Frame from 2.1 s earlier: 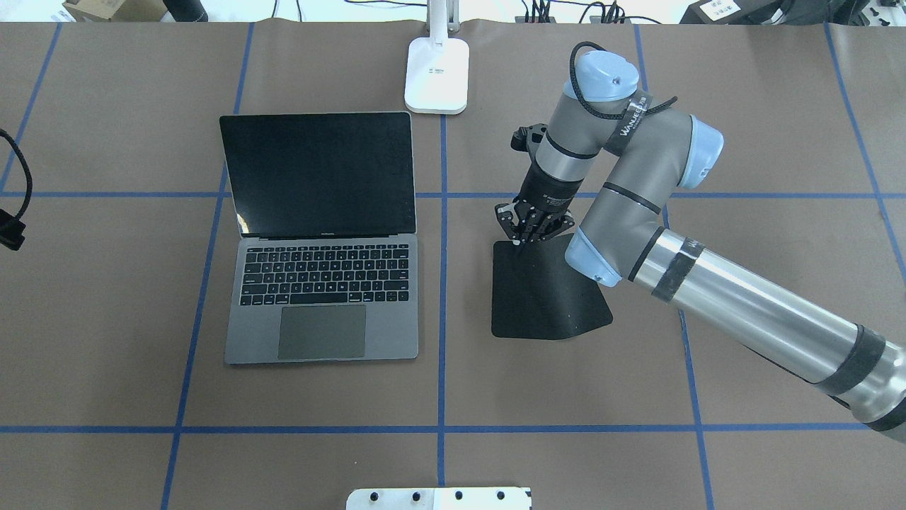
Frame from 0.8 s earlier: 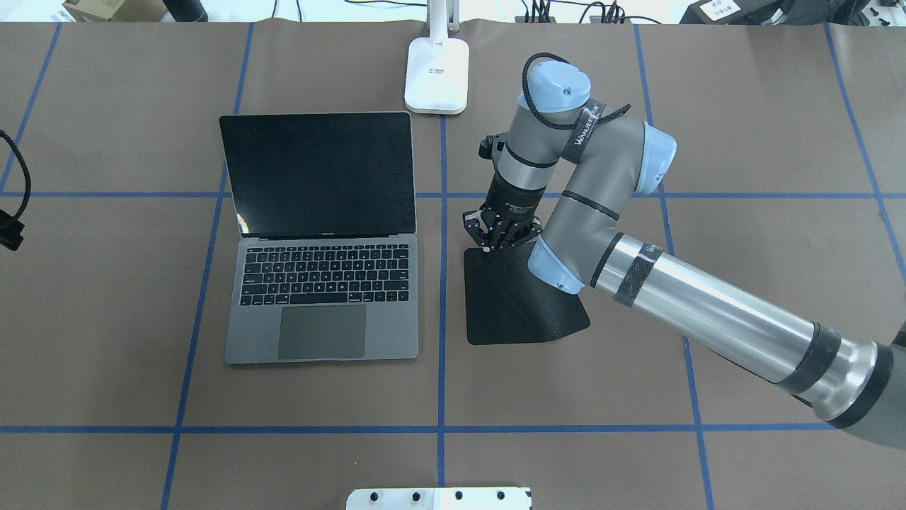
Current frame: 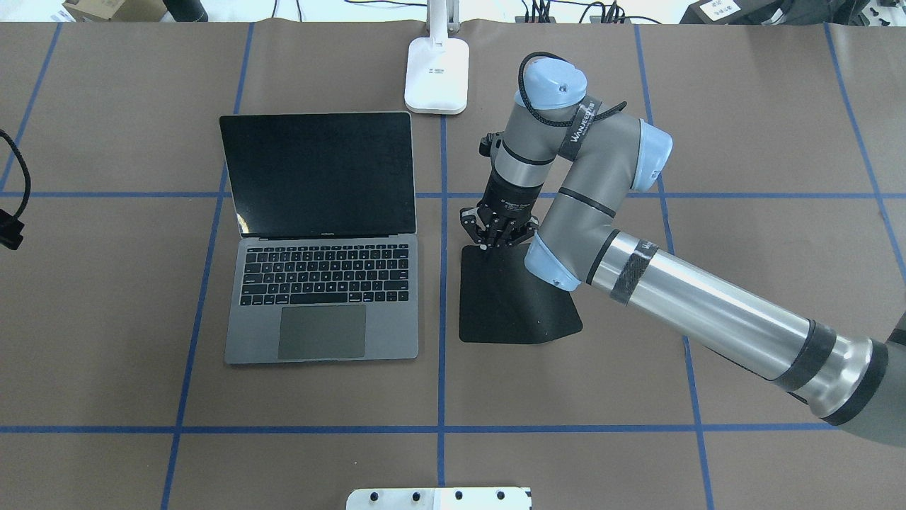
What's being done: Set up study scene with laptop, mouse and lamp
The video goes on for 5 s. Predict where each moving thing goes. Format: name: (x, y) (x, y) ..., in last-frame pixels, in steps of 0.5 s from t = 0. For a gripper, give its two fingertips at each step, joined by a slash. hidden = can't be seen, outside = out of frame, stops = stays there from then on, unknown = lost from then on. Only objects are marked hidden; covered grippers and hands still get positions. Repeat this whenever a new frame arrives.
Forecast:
robot's left gripper: outside/(12, 243) outside/(12, 243) outside/(12, 243) outside/(12, 243) outside/(11, 243) outside/(11, 244) outside/(8, 246) outside outside outside outside
robot's right gripper: (487, 256)/(488, 256) (485, 255)/(486, 255) (483, 254)/(484, 254) (466, 245)/(491, 249) (454, 235)/(501, 242) (464, 209)/(511, 217) (501, 157)/(549, 169) (580, 118)/(629, 132) (668, 113)/(722, 117) (734, 139)/(794, 135) (746, 149)/(806, 145)

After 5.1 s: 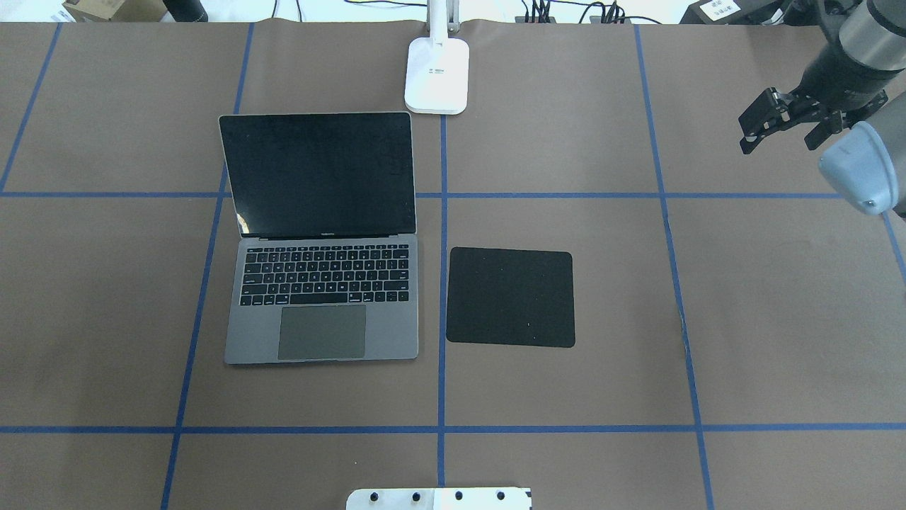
robot's right gripper: (746, 150)/(806, 146) (744, 152)/(805, 148) (731, 160)/(792, 157) (723, 167)/(783, 164) (714, 174)/(774, 170) (706, 180)/(766, 176) (703, 183)/(763, 179) (698, 189)/(757, 184) (695, 193)/(754, 187) stops

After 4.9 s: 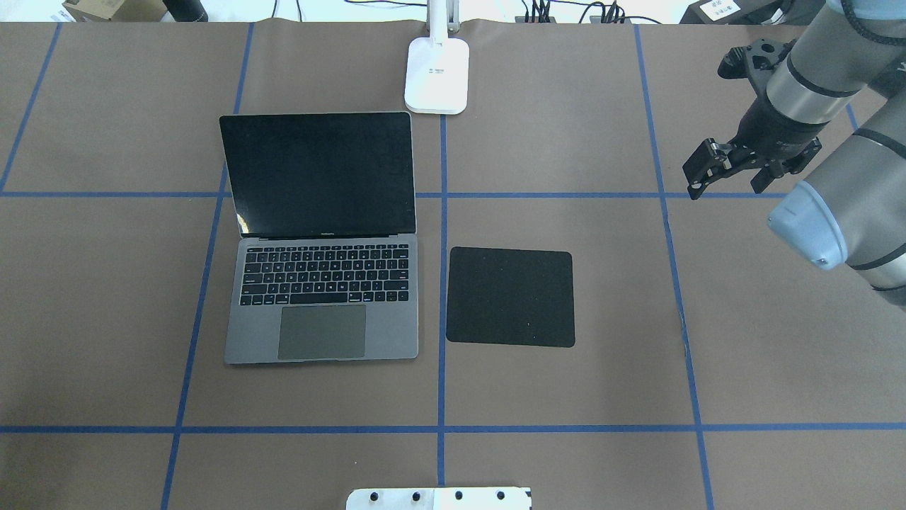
white computer mouse: hidden hidden hidden hidden hidden hidden hidden (202, 503) (274, 472) (379, 427) (434, 388)
robot's left gripper: outside outside outside outside outside outside outside outside (256, 493)/(286, 481) (370, 429)/(404, 414) (445, 355)/(478, 339)
robot's right gripper: (693, 195)/(752, 189) (692, 196)/(751, 190) (692, 197)/(750, 191) (688, 200)/(747, 194) (687, 201)/(746, 195) (687, 202)/(745, 197) (687, 206)/(746, 200) (687, 212)/(745, 206) stops

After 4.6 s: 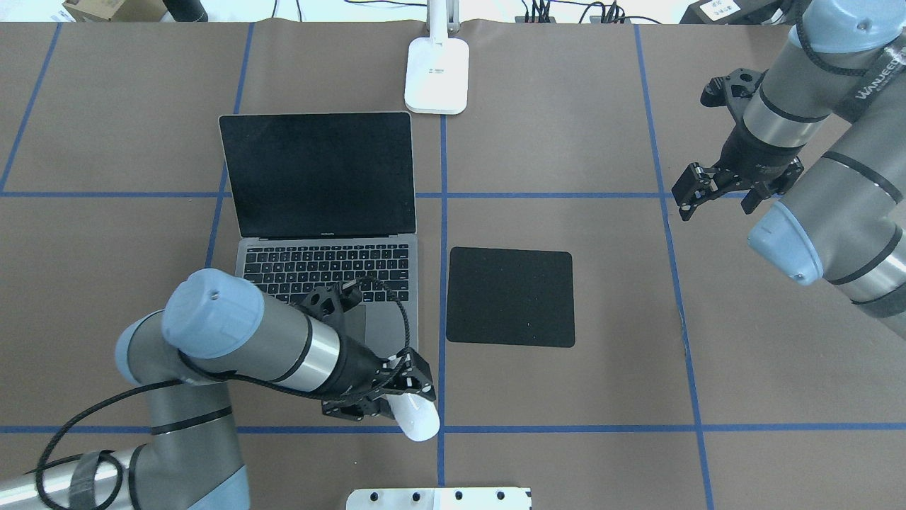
white computer mouse: (411, 414) (444, 377) (478, 340) (512, 303) (513, 290) (511, 285) hidden hidden hidden hidden (494, 295)
robot's left gripper: (399, 408)/(433, 392) (454, 343)/(487, 326) (488, 320)/(524, 309) (498, 303)/(533, 295) (494, 290)/(529, 286) (485, 280)/(519, 280) (477, 286)/(510, 288) (477, 292)/(510, 295) (476, 298)/(510, 300) (474, 298)/(516, 301) (464, 286)/(517, 289)

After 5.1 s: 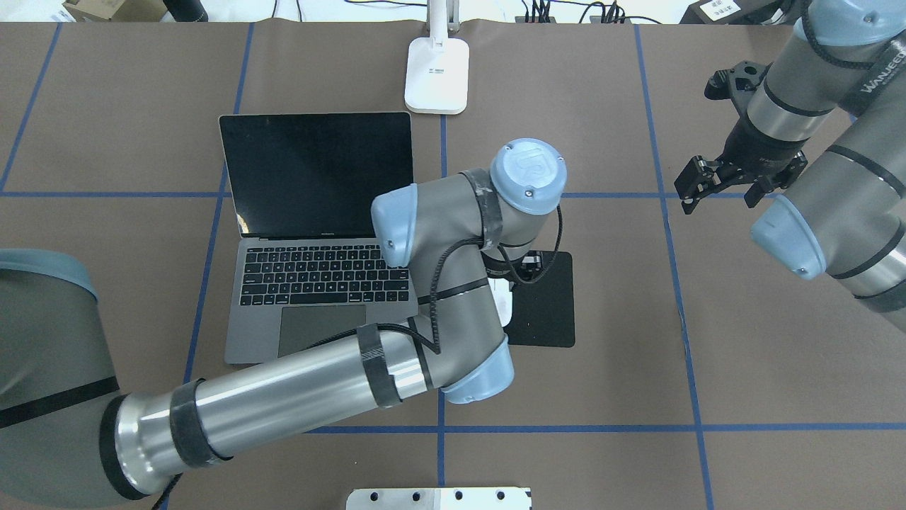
robot's left gripper: (456, 283)/(510, 285) (349, 257)/(405, 260) (197, 258)/(257, 266) (8, 215)/(75, 227) outside outside outside outside stops
robot's right gripper: (687, 210)/(745, 204) (707, 190)/(767, 185) (720, 178)/(781, 172) (745, 181)/(807, 177) (828, 163)/(894, 168) outside outside outside outside outside outside

